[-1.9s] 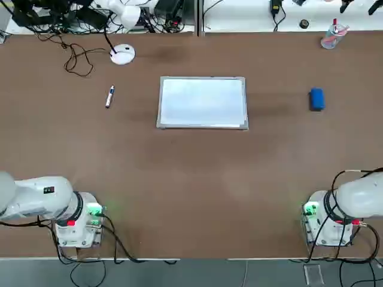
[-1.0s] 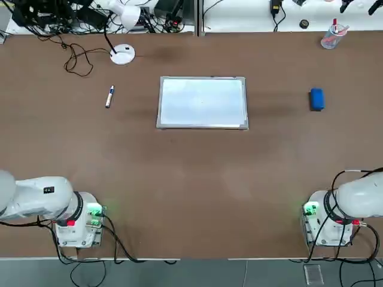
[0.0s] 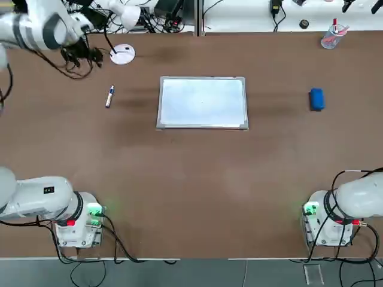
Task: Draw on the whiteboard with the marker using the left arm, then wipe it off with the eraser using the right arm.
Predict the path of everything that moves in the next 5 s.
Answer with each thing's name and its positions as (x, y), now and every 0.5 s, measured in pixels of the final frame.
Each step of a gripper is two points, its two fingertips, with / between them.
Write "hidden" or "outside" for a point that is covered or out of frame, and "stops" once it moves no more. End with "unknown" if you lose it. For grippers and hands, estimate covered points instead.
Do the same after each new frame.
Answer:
white and blue marker: (110, 97) (110, 97) (110, 97) (110, 97) (110, 97) (110, 97) (110, 97) (110, 97) (123, 91) (139, 83) (162, 76)
left gripper: (78, 67)/(100, 67) (89, 82)/(106, 83) (97, 91)/(110, 92) (101, 94)/(111, 95) (103, 97)/(112, 96) (104, 98)/(113, 97) (105, 99)/(113, 97) (107, 98)/(112, 97) (120, 92)/(125, 90) (137, 84)/(142, 81) (160, 77)/(164, 74)

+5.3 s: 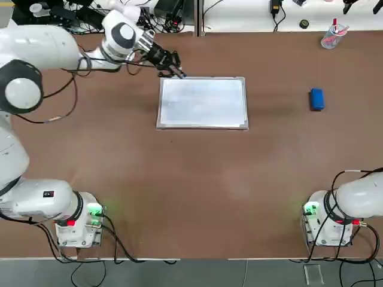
white and blue marker: (178, 72) (195, 74) (205, 77) (209, 81) (213, 87) (215, 91) (216, 94) (215, 93) (212, 90) (211, 89) (209, 91)
left gripper: (176, 74)/(180, 71) (194, 75)/(198, 71) (204, 78)/(206, 74) (208, 82)/(210, 77) (213, 89)/(214, 84) (215, 92)/(216, 88) (216, 94)/(217, 90) (215, 94)/(216, 90) (213, 91)/(214, 87) (211, 90)/(212, 85) (209, 92)/(210, 87)

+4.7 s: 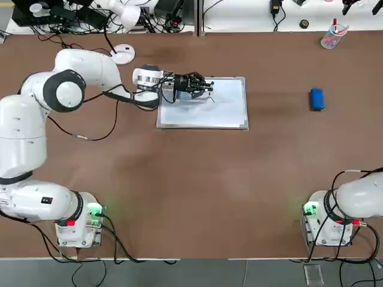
white and blue marker: (211, 89) (208, 92) (204, 92) (201, 88) (199, 80) (194, 70) (177, 69) (157, 71) (137, 74) (117, 76) (111, 85)
left gripper: (211, 90)/(212, 85) (208, 93)/(209, 88) (204, 93)/(205, 89) (200, 89)/(202, 85) (198, 81)/(200, 77) (192, 71)/(195, 68) (175, 69)/(179, 67) (155, 71)/(159, 69) (135, 74)/(140, 73) (116, 77)/(120, 77) (108, 87)/(113, 87)
right gripper: (344, 14)/(374, 14) (344, 14)/(374, 14) (344, 14)/(373, 14) (343, 16)/(372, 16) (342, 16)/(372, 16) (340, 21)/(370, 20) (344, 30)/(372, 28) (342, 41)/(368, 40) (336, 55)/(359, 54) (331, 68)/(351, 68) (324, 78)/(342, 78)

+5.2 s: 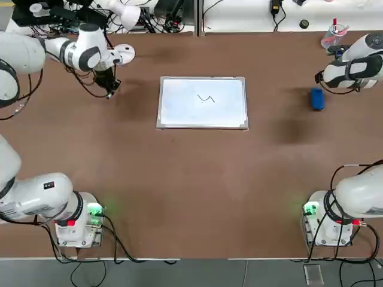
blue eraser: (317, 99) (317, 99) (317, 99) (317, 99) (317, 99) (317, 99) (317, 99) (317, 99) (317, 100) (308, 95) (281, 84)
left gripper: (109, 92)/(114, 93) (108, 94)/(113, 94) (108, 96)/(113, 96) (107, 97)/(113, 98) (105, 97)/(114, 99) (102, 97)/(116, 99) (101, 90)/(120, 92) (98, 67)/(119, 71) (87, 41)/(110, 44) (73, 25)/(97, 28) (58, 22)/(83, 24)
right gripper: (320, 81)/(339, 81) (318, 85)/(335, 85) (315, 89)/(332, 88) (313, 93)/(329, 92) (312, 95)/(327, 94) (311, 97)/(326, 96) (311, 97)/(326, 97) (311, 98)/(324, 98) (311, 98)/(323, 98) (302, 94)/(314, 93) (275, 82)/(287, 82)

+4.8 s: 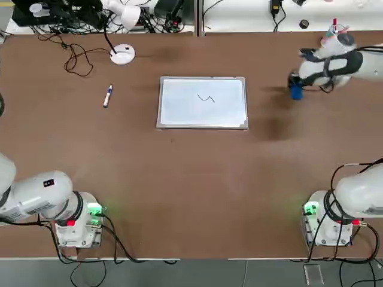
blue eraser: (296, 89) (259, 80) (233, 82) (228, 89) (224, 94) (222, 96) (220, 98) (217, 99) (211, 99) (203, 100) (196, 102)
left gripper: (66, 22)/(91, 24) (48, 24)/(73, 24) (38, 28)/(63, 27) (40, 33)/(65, 30) (42, 37)/(67, 33) (41, 38)/(67, 34) stops
right gripper: (290, 87)/(302, 87) (253, 77)/(265, 77) (227, 79)/(239, 80) (222, 86)/(234, 87) (218, 92)/(230, 92) (216, 93)/(228, 94) (214, 95)/(226, 97) (212, 97)/(223, 98) (206, 97)/(217, 98) (199, 97)/(209, 99) (191, 99)/(202, 102)

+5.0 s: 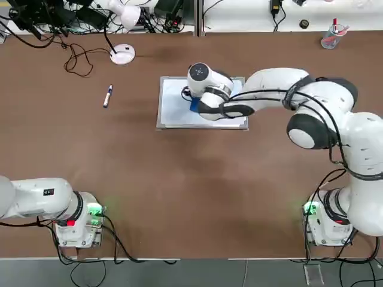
blue eraser: (196, 102) (192, 103) (205, 90) (218, 80) (226, 85) (225, 93) (221, 96) (212, 98) (200, 101) (194, 104) (191, 104)
right gripper: (191, 99)/(202, 102) (187, 100)/(198, 103) (200, 86)/(211, 89) (213, 77)/(225, 79) (220, 82)/(232, 84) (219, 91)/(231, 92) (216, 94)/(227, 95) (207, 95)/(218, 97) (196, 98)/(206, 100) (190, 101)/(200, 103) (187, 101)/(197, 104)

